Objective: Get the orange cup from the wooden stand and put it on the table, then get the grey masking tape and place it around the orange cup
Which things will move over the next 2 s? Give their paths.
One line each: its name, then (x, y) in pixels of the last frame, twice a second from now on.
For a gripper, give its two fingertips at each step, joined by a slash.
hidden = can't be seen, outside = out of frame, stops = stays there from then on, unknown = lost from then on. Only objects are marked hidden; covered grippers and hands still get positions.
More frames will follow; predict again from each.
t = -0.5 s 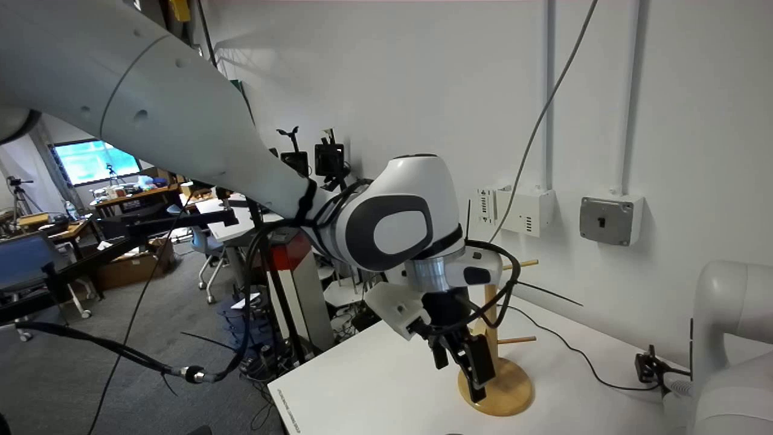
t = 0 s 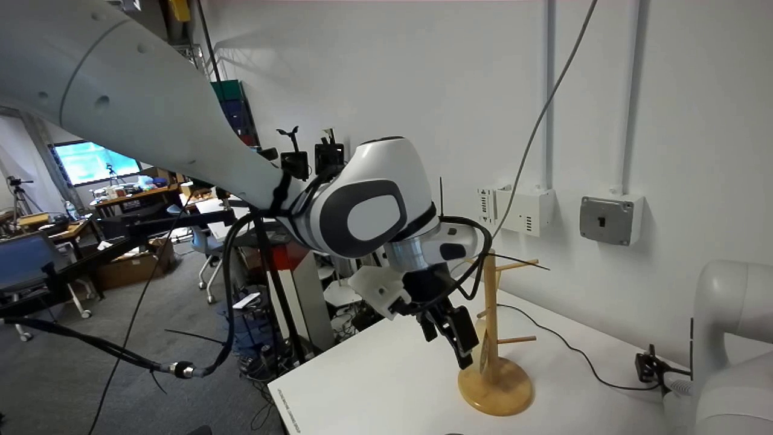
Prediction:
gripper: (467, 365)/(434, 341) (453, 348)/(423, 327) (441, 348)/(414, 327) stops

